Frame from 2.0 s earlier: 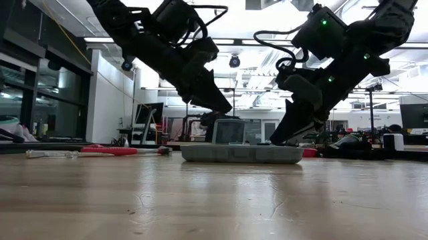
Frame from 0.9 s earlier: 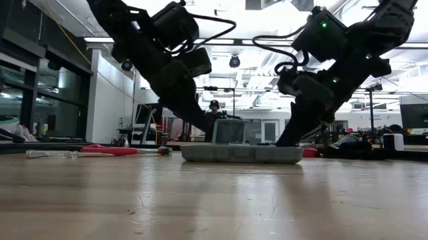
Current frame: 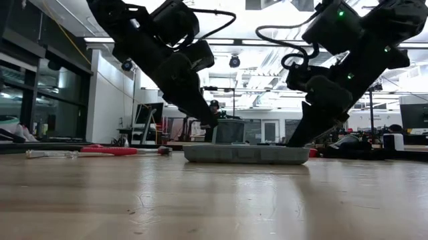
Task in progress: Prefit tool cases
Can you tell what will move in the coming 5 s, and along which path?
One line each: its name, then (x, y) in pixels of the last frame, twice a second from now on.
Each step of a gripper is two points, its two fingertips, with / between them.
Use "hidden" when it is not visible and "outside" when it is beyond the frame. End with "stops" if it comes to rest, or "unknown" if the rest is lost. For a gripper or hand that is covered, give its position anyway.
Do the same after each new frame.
large red-handled screwdriver: hidden (220, 139) (219, 140) (219, 140) (204, 128) (144, 128) (103, 140) (90, 153) stops
robot's left gripper: (217, 123)/(216, 121) (212, 124)/(210, 121) (216, 116)/(212, 117) (207, 148)/(202, 151) (193, 131)/(192, 133) (108, 122)/(109, 122) (69, 136)/(73, 139) (96, 119)/(103, 123) (187, 100)/(193, 100) (199, 92)/(204, 90) (202, 87)/(208, 85)
robot's right gripper: (290, 148)/(290, 148) (290, 166)/(290, 166) (289, 167)/(289, 167) (288, 167)/(288, 167) (284, 160)/(284, 160) (282, 157)/(282, 157) (277, 140)/(277, 140) (273, 127)/(273, 127) (268, 126)/(268, 126) stops

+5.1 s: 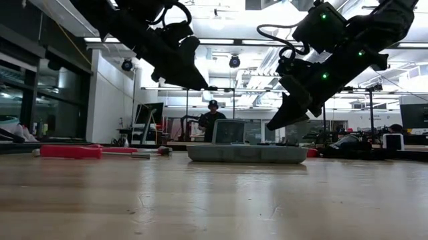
gray plastic tool case: (247, 154) (247, 154) (247, 154) (247, 154) (247, 154) (247, 154) (245, 154) (242, 154) (239, 154) stops
small red tool: hidden hidden hidden hidden hidden hidden hidden hidden hidden (187, 137) (168, 145)
robot's left gripper: (202, 87)/(208, 85) (205, 87)/(210, 84) (208, 88)/(212, 85) (215, 122)/(215, 123) (214, 138)/(210, 140) (209, 151)/(204, 154) (207, 160)/(204, 161) (205, 160)/(204, 161) (206, 141)/(205, 142) (187, 139)/(186, 140) (166, 148)/(164, 150)
robot's right gripper: (270, 128)/(270, 128) (269, 127)/(269, 127) (270, 129)/(270, 129) (273, 135)/(273, 135) (273, 135)/(273, 135) (273, 135)/(273, 135) (270, 153)/(270, 153) (268, 159)/(268, 159) stops

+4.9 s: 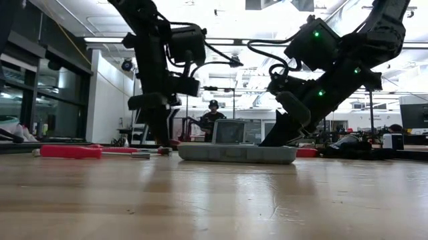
small red tool: (171, 143) (158, 154) stops
robot's left gripper: (170, 144)/(168, 145) (159, 157)/(157, 158) (165, 138)/(162, 141) (209, 118)/(207, 119) (230, 126)/(228, 127) (239, 148)/(236, 151) (234, 161)/(231, 164) (233, 171)/(233, 171) (237, 149)/(237, 150) (236, 133)/(236, 133) (217, 152)/(217, 152)
robot's right gripper: (269, 160)/(269, 160) (269, 160)/(269, 160) (269, 160)/(269, 160) (269, 160)/(269, 160) (267, 159)/(267, 159) (267, 158)/(267, 158) (265, 157)/(265, 157) (270, 147)/(270, 147) (281, 138)/(281, 138) (277, 135)/(277, 135) (256, 125)/(257, 125)

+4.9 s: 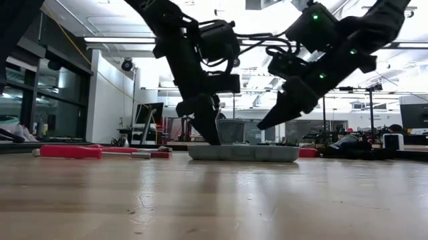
gray plastic tool case: (243, 153) (251, 153) (255, 153) (265, 153) (275, 153) (278, 153) (268, 152) (264, 152) stops
robot's left gripper: (219, 149)/(219, 149) (227, 154)/(227, 154) (233, 150)/(233, 150) (238, 147)/(238, 147) (250, 141)/(250, 141) (259, 154)/(259, 154) (256, 162)/(256, 162) (254, 166)/(254, 166) (257, 147)/(257, 147) (246, 153)/(246, 153) (248, 154)/(248, 154)
robot's right gripper: (260, 127)/(260, 127) (252, 145)/(252, 143) (253, 150)/(252, 147) (269, 167)/(266, 163) (286, 164)/(282, 160) (283, 166)/(282, 165) (283, 145)/(283, 145) (279, 140)/(278, 139) (274, 152)/(268, 148) (269, 151)/(263, 148) (268, 150)/(264, 148)

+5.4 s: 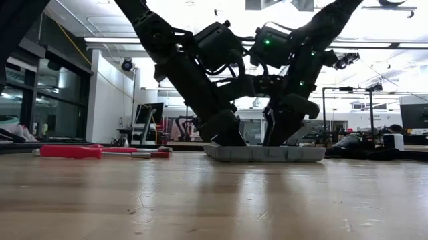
gray plastic tool case: (265, 153) (264, 153) (264, 153) (268, 153) (270, 153) (268, 153) (268, 153) (269, 153) (265, 153) (255, 153) (256, 153)
robot's left gripper: (250, 156)/(250, 156) (255, 154)/(255, 154) (255, 153)/(255, 153) (250, 156)/(250, 156) (247, 160)/(247, 160) (250, 155)/(250, 155) (245, 139)/(246, 142) (238, 153)/(240, 157) (244, 158)/(247, 162) (242, 160)/(245, 164) (240, 161)/(242, 165)
robot's right gripper: (271, 158)/(267, 156) (280, 164)/(276, 162) (279, 169)/(278, 168) (276, 156)/(276, 155) (276, 143)/(276, 143) (272, 140)/(270, 140) (268, 140)/(265, 139) (272, 159)/(269, 156) (277, 159)/(276, 157) (270, 150)/(270, 150) (282, 148)/(282, 148)

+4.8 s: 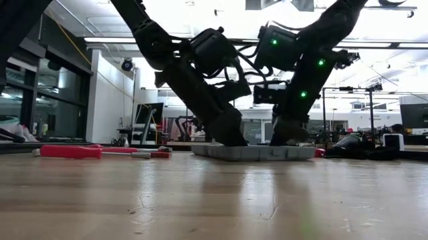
robot's left gripper: (241, 164)/(243, 167) (239, 142)/(240, 145) (258, 132)/(260, 133) (249, 146)/(249, 149) (249, 161)/(248, 164) (257, 160)/(258, 162) (255, 173)/(255, 174) (255, 159)/(256, 160) (251, 135)/(251, 135) (227, 152)/(227, 152) (257, 148)/(257, 148)
robot's right gripper: (273, 148)/(273, 148) (300, 148)/(300, 148) (296, 153)/(296, 153) (292, 154)/(292, 154) (290, 152)/(290, 152) (290, 153)/(290, 153) (291, 154)/(291, 154) (290, 150)/(290, 150) (287, 141)/(287, 141) (275, 127)/(275, 127) (280, 130)/(277, 129)

